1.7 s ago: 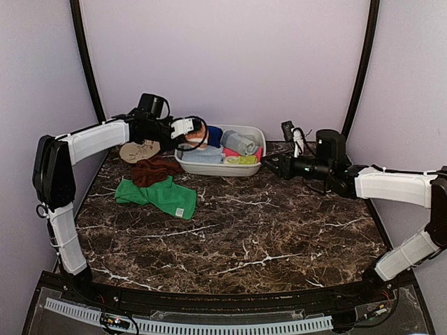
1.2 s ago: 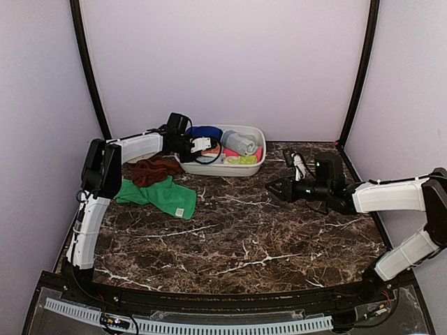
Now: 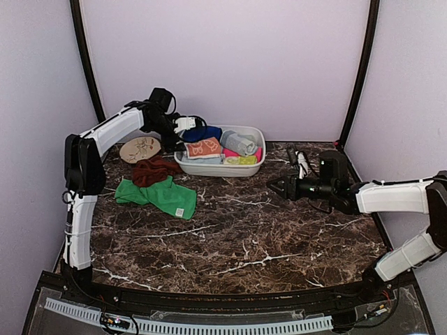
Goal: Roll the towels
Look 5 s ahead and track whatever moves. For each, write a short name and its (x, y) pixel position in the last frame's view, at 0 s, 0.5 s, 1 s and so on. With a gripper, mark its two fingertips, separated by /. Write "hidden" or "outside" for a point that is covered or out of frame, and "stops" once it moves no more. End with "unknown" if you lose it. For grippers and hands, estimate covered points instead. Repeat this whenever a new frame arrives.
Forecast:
dark red towel: (154, 171) (154, 171) (154, 171) (151, 147) (159, 130) (192, 183) (221, 211) (244, 235) stops
robot's left gripper: (181, 129)/(184, 150) (139, 154)/(145, 168) (145, 171)/(147, 175) (147, 138)/(147, 138) (148, 43)/(148, 44) (190, 103)/(190, 104) (233, 155)/(233, 156) (230, 183)/(232, 206) (194, 221)/(198, 240) (196, 227)/(202, 238) (212, 210)/(212, 210)
robot's right gripper: (267, 184)/(273, 182) (261, 181)/(277, 180) (268, 183)/(288, 182) (293, 176)/(315, 179) (294, 175)/(316, 177) (289, 177)/(310, 176) (280, 179)/(299, 177) (289, 179)/(309, 177) (286, 187)/(306, 184) (286, 187)/(305, 184) (281, 192)/(299, 189)

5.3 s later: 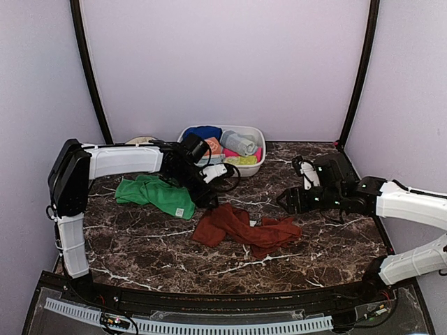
dark red towel: (245, 231) (245, 231) (245, 231) (245, 231) (234, 224) (218, 221) (211, 221) (207, 219) (205, 219) (212, 216) (212, 218)
robot's left gripper: (210, 193)/(217, 206) (189, 217)/(196, 226) (192, 228)/(197, 235) (199, 236)/(199, 236) (171, 194)/(171, 194) (154, 190)/(155, 190) (152, 191)/(152, 191) (151, 189)/(151, 190) (150, 188)/(150, 188) (150, 171)/(150, 172) (149, 154)/(149, 154)
robot's right gripper: (277, 200)/(295, 196) (279, 201)/(297, 197) (279, 206)/(296, 201) (279, 208)/(296, 204) (270, 237)/(286, 227) (263, 252)/(274, 239) (242, 247)/(252, 234) (240, 248)/(248, 235) (240, 241)/(240, 240) (253, 223)/(253, 223) (265, 233)/(269, 227)

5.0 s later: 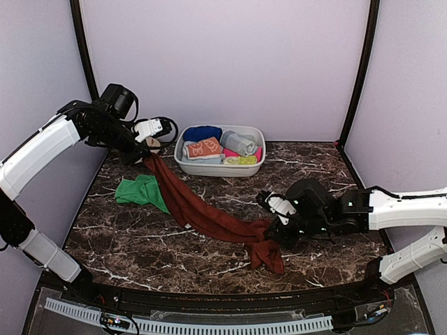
dark red towel: (212, 218) (212, 218) (209, 217) (203, 213) (205, 214) (205, 214) (205, 214) (212, 204) (224, 187) (232, 169) (230, 205)
robot's left gripper: (149, 154)/(149, 154) (145, 153)/(145, 153) (140, 148)/(140, 148) (139, 149)/(139, 150) (140, 150)/(140, 151) (139, 150)/(139, 150) (139, 150)/(139, 150) (139, 148)/(139, 148) (133, 128)/(133, 128) (107, 105)/(107, 106) (113, 153)/(113, 153)
robot's right gripper: (264, 233)/(270, 227) (251, 240)/(270, 218) (249, 258)/(266, 234) (263, 256)/(266, 253) (275, 230)/(291, 219) (247, 254)/(257, 243) (254, 256)/(263, 249) (272, 224)/(272, 224) (307, 192)/(307, 192) (336, 155)/(336, 155) (332, 179)/(332, 179)

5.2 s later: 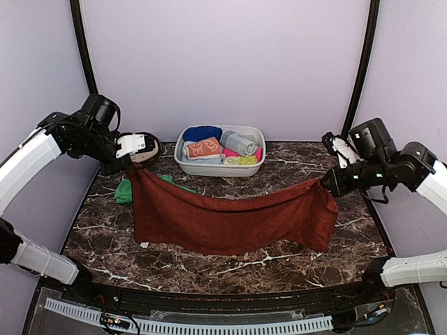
dark red towel: (229, 218) (241, 171) (223, 221) (223, 222) (223, 222) (223, 222) (223, 222) (223, 221) (220, 217) (220, 200) (220, 200)
robot's left gripper: (130, 162)/(130, 163) (132, 139)/(132, 139) (125, 227)/(125, 227) (118, 238)/(117, 242) (135, 199)/(136, 209) (148, 160)/(152, 164) (158, 180)/(162, 182) (162, 178)/(162, 178) (153, 166)/(153, 167) (133, 151)/(133, 152) (97, 150)/(97, 151)
robot's right gripper: (322, 182)/(322, 182) (329, 163)/(329, 163) (299, 237)/(303, 235) (296, 215)/(315, 213) (304, 214)/(321, 214) (307, 218)/(314, 218) (310, 212)/(310, 212) (312, 208)/(312, 208) (316, 196)/(316, 196) (326, 181)/(326, 181) (347, 174)/(347, 174)

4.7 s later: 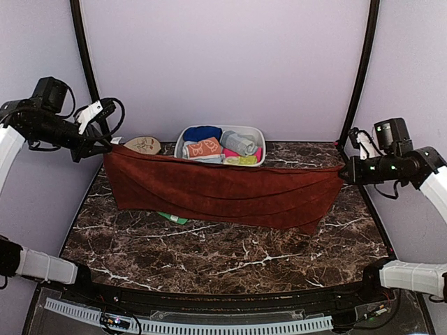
dark red towel: (221, 191) (219, 208) (226, 229) (226, 226) (226, 231) (226, 237) (226, 242) (226, 244) stops
robot's left gripper: (111, 148)/(111, 148) (91, 159)/(91, 159) (128, 190)/(128, 191) (135, 184)/(136, 184) (130, 187)/(130, 187) (129, 206)/(129, 207) (126, 219)/(126, 219) (124, 224)/(124, 225) (122, 228)/(122, 228) (120, 232)/(121, 239) (119, 228)/(119, 238)
robot's right gripper: (339, 174)/(339, 174) (352, 171)/(353, 171) (322, 187)/(322, 187) (315, 183)/(315, 183) (323, 192)/(323, 192) (324, 208)/(324, 208) (326, 217)/(327, 217) (329, 228)/(329, 228) (328, 234)/(328, 234) (328, 237)/(331, 237) (332, 226)/(342, 229)

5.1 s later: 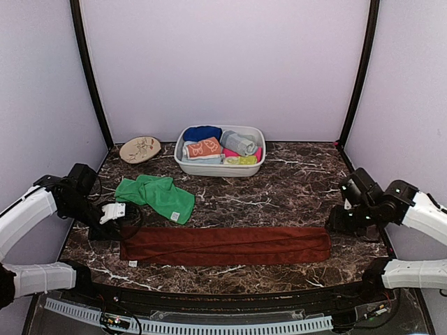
robot's left gripper: (124, 229)/(123, 240) (133, 251)/(130, 259) (129, 251)/(127, 257) (129, 255)/(129, 256) (130, 253)/(130, 253) (129, 248)/(129, 248) (134, 243)/(130, 255) (131, 253)/(127, 262) (128, 252)/(128, 253) (130, 244)/(130, 245) (128, 234)/(128, 235)
robot's right gripper: (326, 226)/(339, 228) (319, 224)/(334, 226) (317, 227)/(331, 229) (316, 229)/(327, 230) (320, 230)/(320, 230) (323, 223)/(323, 223) (316, 222)/(330, 224) (315, 223)/(330, 225) (314, 228)/(327, 230) (319, 230)/(319, 230) (323, 221)/(323, 221)

